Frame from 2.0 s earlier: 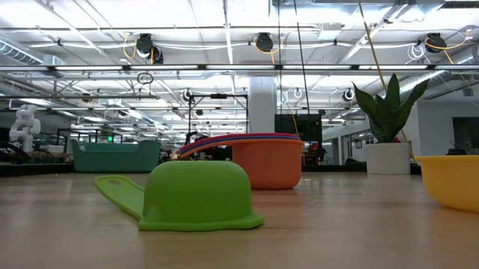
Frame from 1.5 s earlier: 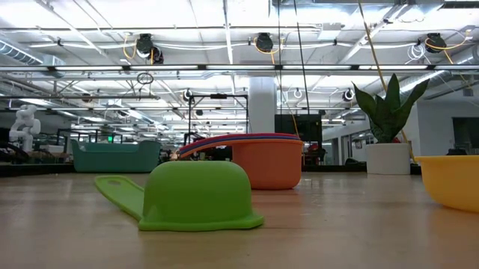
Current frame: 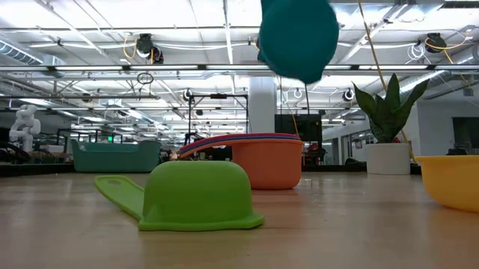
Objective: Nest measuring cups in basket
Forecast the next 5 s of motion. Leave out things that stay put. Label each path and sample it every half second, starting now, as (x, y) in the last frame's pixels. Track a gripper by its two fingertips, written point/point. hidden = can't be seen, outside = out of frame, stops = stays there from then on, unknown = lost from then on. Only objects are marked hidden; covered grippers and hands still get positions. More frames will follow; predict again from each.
teal measuring cup: (295, 31) (290, 46) (294, 46) (295, 45) (290, 37) (284, 29) (307, 7) (314, 2) (317, 2) (333, 7) (338, 18)
robot's right gripper: (287, 10)/(287, 10) (281, 31)/(281, 31) (282, 33)/(282, 33) (283, 34)/(283, 34) (280, 30)/(280, 30) outside outside outside outside/(344, 8) outside (378, 15)/(378, 16)

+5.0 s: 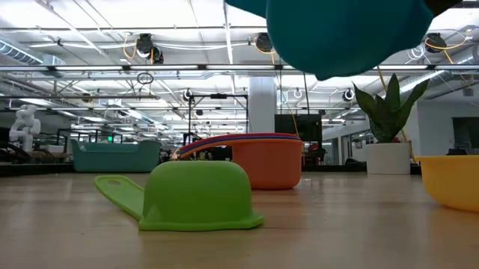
teal measuring cup: (338, 18) hidden hidden hidden hidden hidden hidden hidden (236, 34) (244, 78) (249, 95)
robot's left gripper: outside outside outside outside outside outside outside outside outside (217, 35)/(217, 36) (230, 57)/(230, 57)
robot's right gripper: (378, 15)/(378, 16) outside outside outside outside outside outside outside outside/(349, 3) outside outside

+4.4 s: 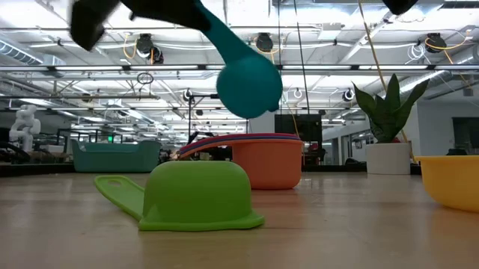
teal measuring cup: (242, 75) (248, 91) (254, 108) (251, 112) (249, 104) (254, 103) (253, 112) (248, 115) (242, 122) (240, 137) (240, 144)
orange, blue and red measuring cup stack: (258, 158) (259, 158) (259, 158) (255, 158) (248, 158) (248, 158) (249, 155) (245, 156) stops
robot's left gripper: (211, 25)/(211, 26) (231, 53)/(231, 53) (228, 70)/(227, 71) (226, 69)/(224, 73) (221, 58)/(220, 59) (225, 63)/(225, 63) (227, 70)/(226, 72) (220, 78)/(215, 88) (212, 81)/(200, 97) (158, 121)/(141, 132) (160, 114)/(149, 117)

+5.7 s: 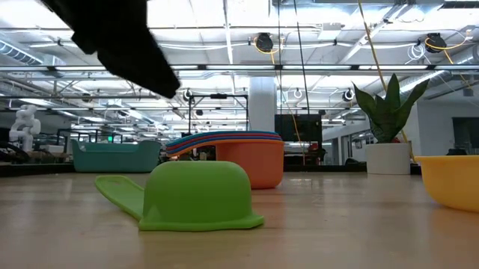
yellow measuring cup: (466, 182) (466, 182) (466, 182) (466, 182) (466, 182) (466, 182) (466, 182) (466, 182) (466, 182) (469, 177) (469, 172)
robot's left gripper: (175, 97)/(178, 91) (196, 140)/(215, 138) (202, 165)/(215, 165) (211, 161)/(219, 165) (210, 139)/(218, 144) (212, 83)/(216, 75) (196, 56)/(194, 30) (161, 3)/outside outside outside (196, 28)/outside
robot's right gripper: outside outside outside outside outside (384, 12)/(374, 30) (363, 6)/(354, 32) (420, 29)/(401, 51) outside/(468, 118) outside outside

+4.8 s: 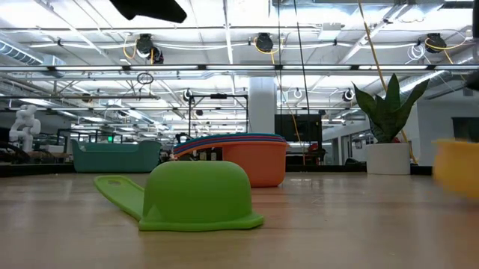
yellow measuring cup: (474, 171) (461, 174) (453, 175) (442, 101) (448, 27) (464, 2) (470, 1) (470, 2) (472, 1) (472, 1) (467, 1)
robot's left gripper: (186, 18)/outside (205, 37)/(200, 10) (215, 38)/(214, 14) (224, 20)/outside outside outside outside outside outside outside outside
robot's right gripper: outside outside outside outside outside/(470, 61) outside/(416, 25) outside/(437, 41) outside/(418, 29) outside/(420, 28) outside/(426, 31) outside/(429, 38)

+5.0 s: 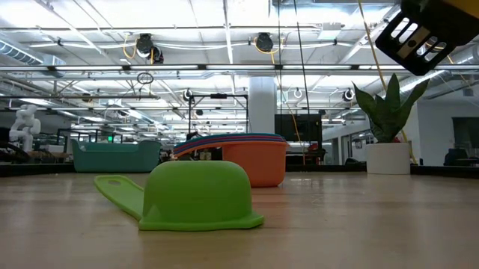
yellow measuring cup: (467, 2) (467, 2) (463, 2) (465, 2) (466, 2) (396, 2) (326, 9) (301, 30) (299, 33) (301, 30) hidden
robot's left gripper: outside outside outside outside outside outside outside outside (259, 3)/(259, 3) outside outside
robot's right gripper: outside/(429, 38) outside/(428, 39) outside/(428, 41) outside/(429, 41) outside/(427, 40) outside/(384, 41) (358, 23)/(343, 47) (321, 69)/(319, 77) (309, 62)/(308, 67) (314, 56)/(314, 56) outside

